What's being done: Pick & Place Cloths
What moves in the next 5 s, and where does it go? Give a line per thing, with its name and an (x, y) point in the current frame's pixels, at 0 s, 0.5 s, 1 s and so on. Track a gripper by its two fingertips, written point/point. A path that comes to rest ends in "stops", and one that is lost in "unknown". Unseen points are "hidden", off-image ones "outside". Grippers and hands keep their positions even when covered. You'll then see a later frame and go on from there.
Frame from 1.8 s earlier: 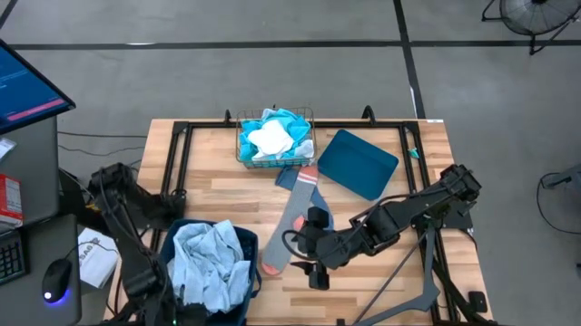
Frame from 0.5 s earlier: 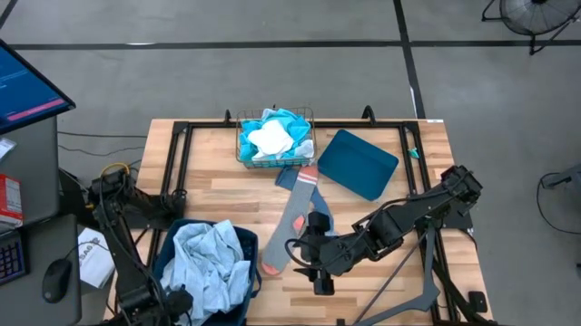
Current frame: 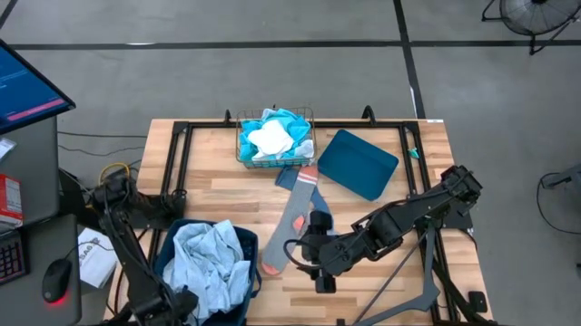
light blue shirt: (205, 270) (207, 269) (205, 271) (201, 273) (202, 272) (204, 270) (207, 268) (208, 268) (207, 265) (205, 257) (208, 255)
dark blue plastic basket: (204, 273) (206, 271) (207, 271) (207, 271) (207, 271) (207, 271) (207, 271) (207, 271) (207, 267) (206, 259) (206, 258)
robot's left gripper: outside outside (195, 322)/(195, 322) (221, 232)/(221, 232) (223, 305)/(223, 306) outside outside outside outside outside (206, 322)/(206, 322)

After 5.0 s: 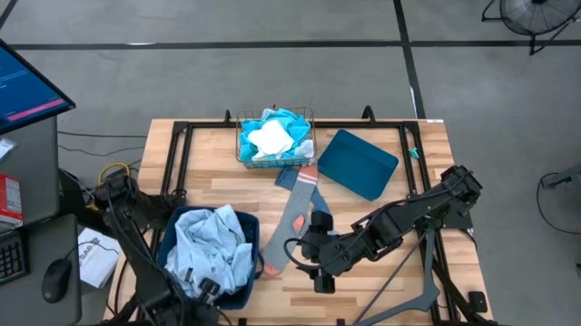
robot's left gripper: (207, 322)/(207, 322) (226, 224)/(226, 224) (230, 229)/(230, 229) (210, 249)/(210, 249) (212, 253)/(214, 258) (205, 243)/(206, 252) (218, 263)/(217, 264) (228, 272)/(228, 272) (225, 263)/(225, 263) (217, 269)/(214, 273) (210, 240)/(204, 243)
robot's right gripper: (296, 267)/(297, 245) (293, 269)/(293, 246) (294, 274)/(294, 251) (293, 271)/(293, 249) (291, 270)/(292, 248) (289, 266)/(291, 244) (287, 261)/(289, 239) (285, 256)/(288, 235) (286, 252)/(290, 232) (285, 243)/(289, 223) (301, 231)/(307, 213)

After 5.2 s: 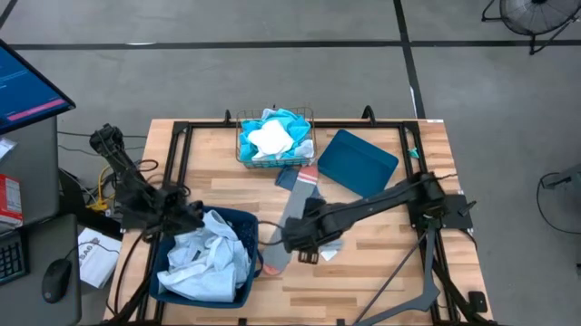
grey and pink sock: (290, 221) (290, 221) (290, 221) (288, 217) (292, 190) (310, 168) (329, 157) (343, 147) (356, 143) (356, 151) (356, 159)
robot's left gripper: (204, 227)/(197, 230) (200, 222)/(193, 225) (200, 222)/(193, 225) (200, 222)/(193, 225) (200, 222)/(193, 225) (200, 222)/(193, 225) (201, 222)/(193, 225) (206, 212)/(200, 215) (185, 217)/(185, 217) (201, 209)/(201, 209) (226, 178)/(226, 178)
robot's right gripper: (303, 238)/(306, 221) (287, 235)/(287, 218) (288, 237)/(289, 223) (286, 230)/(286, 229) (292, 184)/(292, 184) (329, 144)/(329, 144) (351, 127)/(351, 127) (371, 106)/(371, 106) (368, 125)/(368, 125) (359, 142)/(359, 142) (362, 159)/(362, 159)

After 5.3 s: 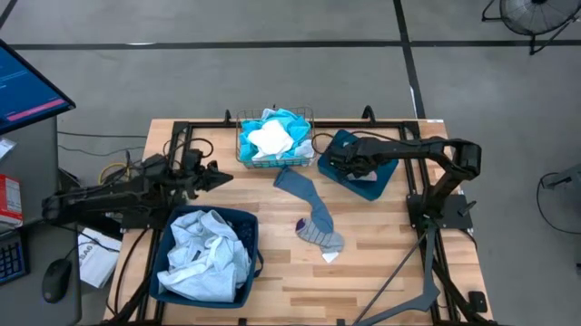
blue sock: (308, 197) (308, 197) (308, 197) (308, 197) (307, 197) (306, 198) (303, 196) (309, 185) (334, 165) (359, 145) (349, 159)
robot's left gripper: (233, 177)/(233, 177) (216, 170)/(216, 170) (218, 174)/(218, 174) (224, 175)/(224, 175) (224, 177)/(224, 177) (225, 178)/(225, 178) (227, 191)/(227, 192) (226, 197)/(226, 197) (226, 191)/(226, 191) stops
robot's right gripper: (361, 168)/(361, 168) (350, 173)/(359, 167) (318, 176)/(329, 168) (312, 203)/(323, 195) (312, 207)/(321, 199) (313, 208)/(315, 206) (312, 207)/(312, 206) (319, 182)/(319, 182) (354, 145)/(354, 145) (369, 125)/(369, 125) (357, 151)/(357, 151)

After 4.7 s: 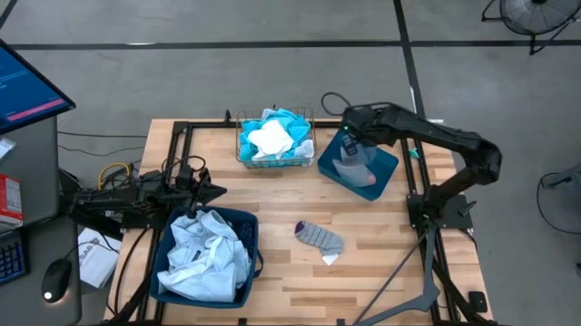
blue sock: (354, 152) (346, 164) stops
grey striped ankle sock: (320, 240) (320, 240) (320, 240) (320, 240) (320, 240) (320, 240) (321, 239) (329, 208) (344, 165) (362, 163) (363, 172)
robot's right gripper: (367, 134)/(367, 134) (352, 160)/(353, 160) (348, 169)/(350, 168) (343, 159)/(353, 152) (326, 208)/(332, 196) (319, 240)/(327, 223) (323, 240)/(329, 227) (325, 214)/(325, 214) (351, 158)/(351, 158) (368, 160)/(368, 160) (359, 165)/(362, 162)

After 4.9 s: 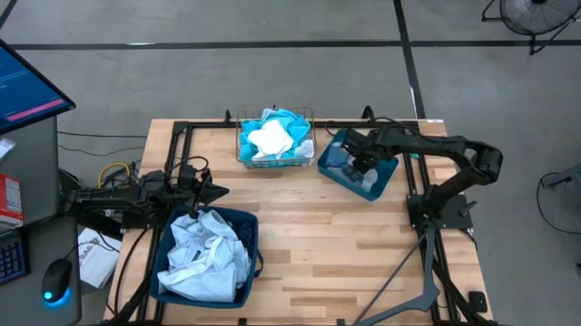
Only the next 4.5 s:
robot's right gripper: (361, 165)/(363, 163) (351, 152)/(361, 144) (369, 146)/(371, 135) (373, 165)/(374, 161) (370, 178)/(370, 178) (365, 188)/(365, 188) stops

